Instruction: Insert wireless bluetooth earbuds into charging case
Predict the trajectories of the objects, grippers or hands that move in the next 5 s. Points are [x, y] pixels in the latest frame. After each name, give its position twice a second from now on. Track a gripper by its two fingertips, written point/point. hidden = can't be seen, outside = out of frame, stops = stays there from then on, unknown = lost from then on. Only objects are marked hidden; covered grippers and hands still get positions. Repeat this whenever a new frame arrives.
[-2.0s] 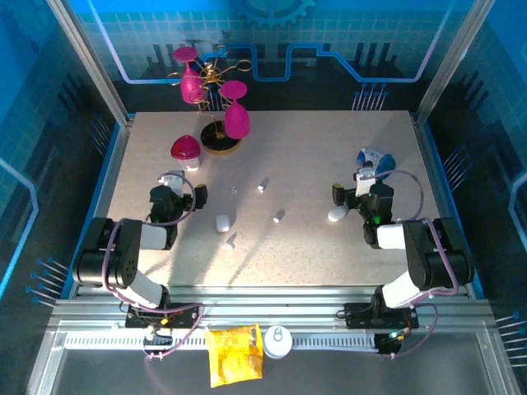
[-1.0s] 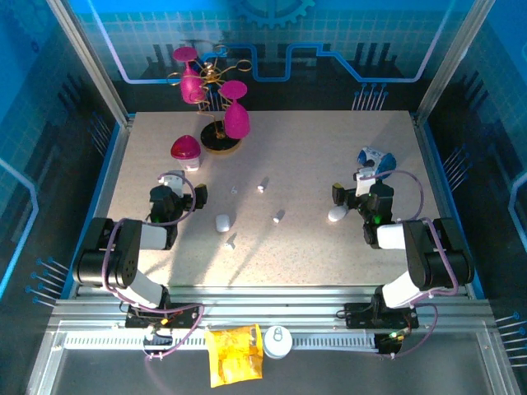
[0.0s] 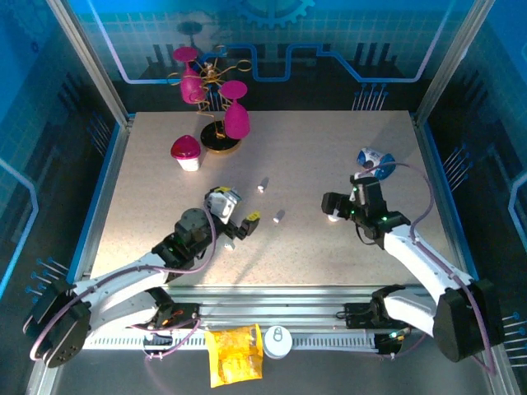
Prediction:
white earbud charging case: [338, 213] hidden hidden hidden hidden hidden [299, 207] [282, 220] [272, 229] stops
robot's left gripper: [231, 190]/[256, 210] [244, 203]/[267, 226] [244, 207]/[267, 229] [244, 208]/[267, 229] [244, 209]/[267, 229] [245, 207]/[268, 228] [252, 210]/[268, 232] [268, 220]/[271, 247] [273, 228]/[270, 249] [274, 228]/[272, 244] [274, 230]/[273, 240]
robot's right gripper: [330, 196]/[357, 203] [324, 209]/[347, 218] [316, 205]/[336, 210] [319, 207]/[337, 209] [322, 212]/[333, 212] [317, 206]/[324, 205] [299, 211]/[305, 207] [285, 229]/[287, 223] [276, 234]/[277, 227] [276, 236]/[277, 228] [275, 239]/[277, 223]

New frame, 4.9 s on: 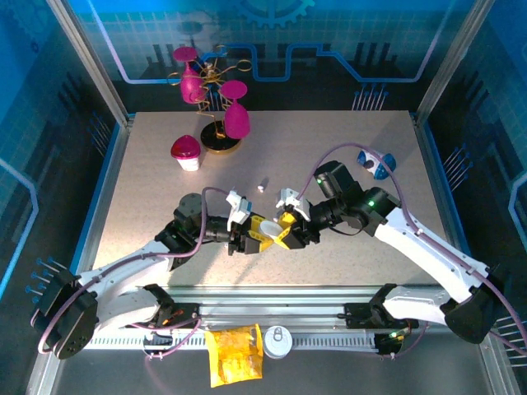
white earbud charging case: [272, 229] [271, 229] [270, 227] [269, 222] [267, 219] [265, 217] [261, 212] [259, 209] stops
robot's left gripper: [274, 230]/[273, 240] [274, 230]/[272, 241] [274, 230]/[272, 240] [272, 227]/[272, 238] [267, 217]/[268, 228] [266, 217]/[267, 228] [264, 215]/[266, 225] [261, 210]/[264, 220] stops
robot's right gripper: [276, 237]/[277, 227] [277, 237]/[281, 216] [281, 225]/[288, 206] [282, 225]/[290, 201] [296, 190]/[313, 181] [267, 185]/[283, 183] [252, 182]/[263, 182] [252, 187]/[261, 187] [253, 188]/[260, 188] [255, 188]/[259, 188] [262, 187]/[266, 187]

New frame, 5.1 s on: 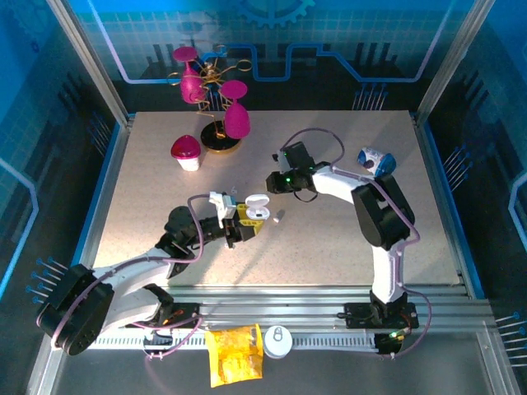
robot's right gripper: [269, 185]/[273, 184] [305, 195]/[309, 196] [308, 198]/[313, 199] [306, 200]/[312, 201] [305, 199]/[313, 200] [302, 199]/[313, 201] [304, 196]/[315, 197] [303, 197]/[310, 198] [303, 199]/[307, 200] [305, 201]/[308, 202] [313, 192]/[317, 192]

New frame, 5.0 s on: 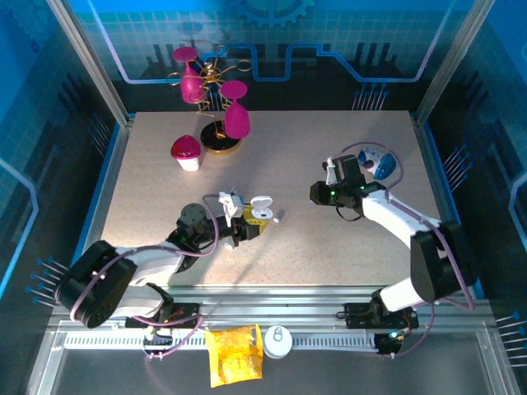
white earbud charging case: [262, 209] [263, 204] [265, 199] [265, 198] stops
robot's left gripper: [264, 211]/[267, 220] [268, 202]/[273, 210] [268, 200]/[273, 209] [268, 199]/[272, 208] stops
robot's right gripper: [313, 192]/[317, 193] [295, 188]/[300, 188] [273, 192]/[277, 191] [262, 194]/[266, 193] [259, 192]/[263, 192] [258, 193]/[263, 192] [253, 192]/[260, 190] [255, 191]/[261, 189] [257, 190]/[262, 189] [259, 192]/[263, 191] [261, 192]/[269, 190]

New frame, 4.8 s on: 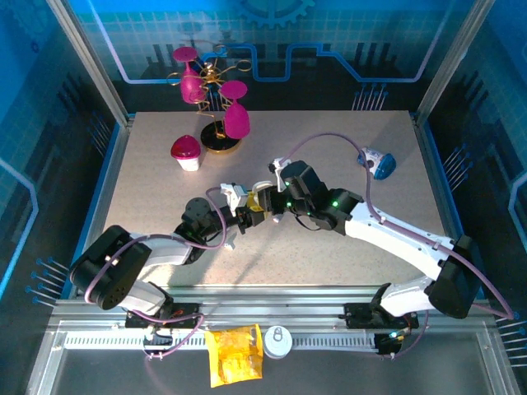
white earbud charging case: [263, 194] [262, 194] [254, 188] [250, 189] [247, 190] stops
white wireless earbud: [259, 198] [258, 198] [250, 193] [247, 194] [243, 195] stops
robot's left gripper: [266, 196]/[270, 204] [264, 195]/[269, 204] [255, 189]/[261, 198] [249, 189]/[254, 198] [247, 189]/[252, 199] stops
robot's right gripper: [261, 192]/[267, 191] [274, 192]/[286, 189] [293, 202]/[306, 202] [275, 212]/[286, 211] [262, 221]/[273, 219] [267, 221]/[278, 220] [271, 218]/[282, 218] [270, 214]/[279, 213] [271, 208]/[281, 208] [275, 208]/[281, 210] [273, 211]/[277, 212]

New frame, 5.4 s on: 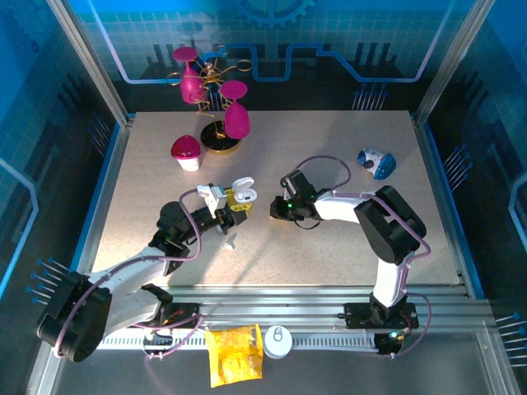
white earbud charging case: [245, 191] [245, 192] [248, 194] [250, 200] [250, 200] [249, 199] [250, 200] [251, 200] stops
robot's left gripper: [246, 192]/[252, 201] [246, 192]/[252, 201] [248, 195]/[254, 204] [252, 202]/[256, 211] [252, 201]/[256, 211] [252, 201]/[256, 210] [252, 200]/[257, 210] [252, 198]/[256, 207] [255, 201]/[258, 212] stops
robot's right gripper: [273, 210]/[277, 211] [280, 206]/[283, 206] [284, 187]/[288, 186] [261, 192]/[264, 190] [258, 195]/[261, 192] [257, 198]/[260, 196] [254, 200]/[261, 194] [254, 197]/[266, 185] [263, 187]/[277, 178] [256, 185]/[269, 179] [261, 191]/[274, 185]

